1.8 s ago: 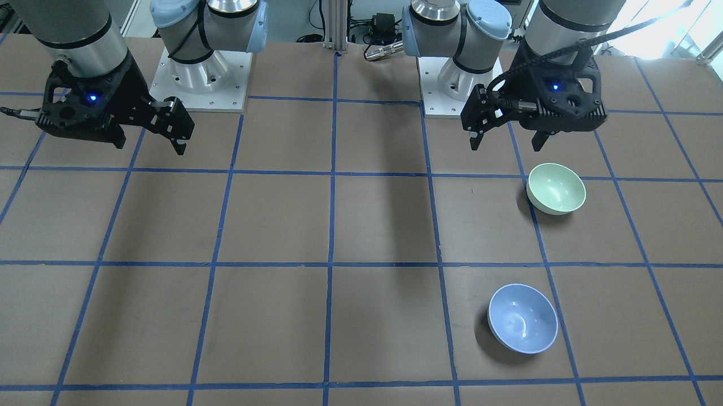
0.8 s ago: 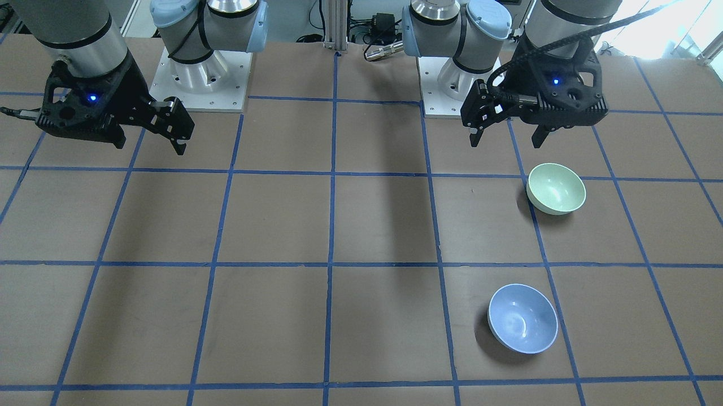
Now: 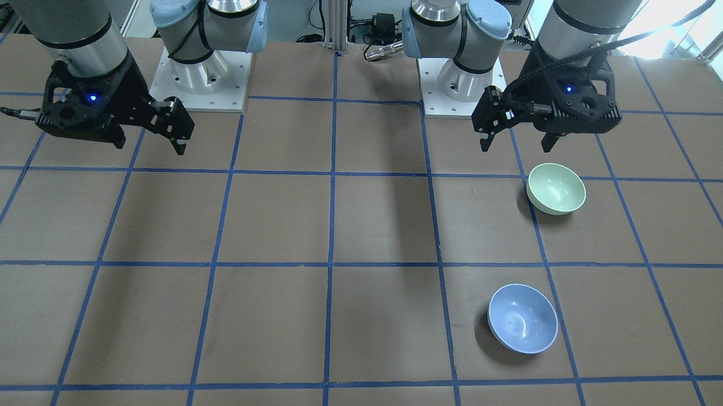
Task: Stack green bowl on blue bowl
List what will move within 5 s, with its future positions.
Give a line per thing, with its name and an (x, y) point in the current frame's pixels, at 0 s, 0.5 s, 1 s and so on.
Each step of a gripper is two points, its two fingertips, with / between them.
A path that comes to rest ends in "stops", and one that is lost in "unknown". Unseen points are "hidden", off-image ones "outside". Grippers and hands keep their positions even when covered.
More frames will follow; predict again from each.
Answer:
robot's left gripper: (542, 150)/(486, 149) (613, 168)/(562, 166) (630, 181)/(587, 179) (620, 188)/(582, 185) (604, 191)/(569, 187) (592, 189)/(560, 185) (590, 192)/(558, 188) (586, 194)/(555, 190) (582, 195)/(554, 192) (572, 197)/(557, 195) (566, 198)/(560, 197)

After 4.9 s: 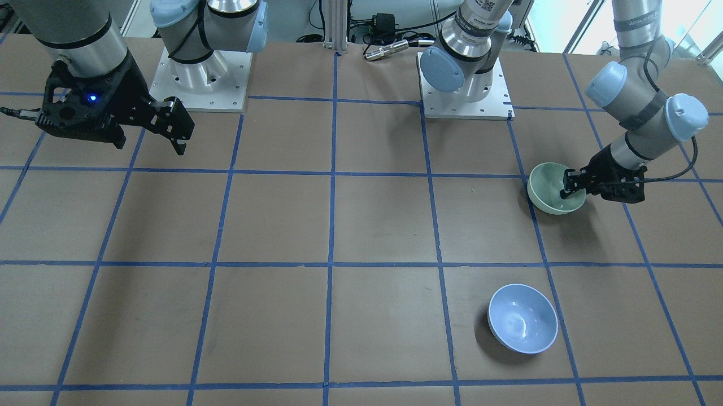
green bowl: (557, 188) (558, 190) (559, 193) (562, 202) (567, 231) (572, 260) (565, 280) (551, 294) (537, 308) (530, 314) (529, 316)
robot's left gripper: (566, 198)/(560, 197) (566, 198)/(560, 197) (570, 198)/(564, 197) (589, 204)/(585, 204) (622, 216)/(619, 216) (599, 255)/(597, 255) (573, 297)/(571, 297) (549, 315)/(546, 315) (547, 313)/(545, 313) (555, 310)/(547, 312) (579, 306)/(547, 310)

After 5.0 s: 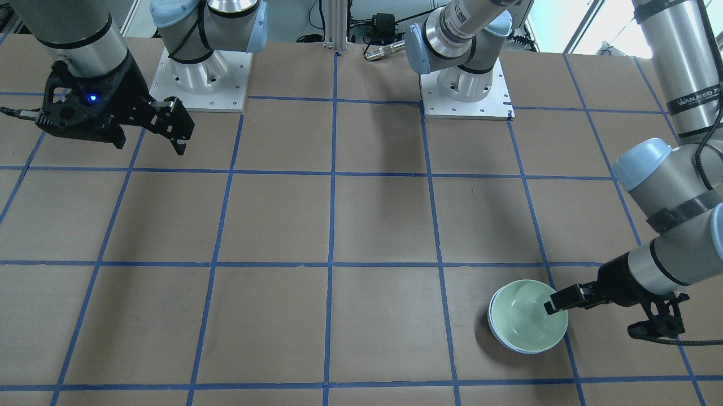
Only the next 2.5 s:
robot's left gripper: (579, 305)/(547, 310) (588, 285)/(547, 288) (565, 232)/(514, 234) (540, 162)/(483, 160) (526, 138)/(469, 134) (523, 134)/(466, 129)

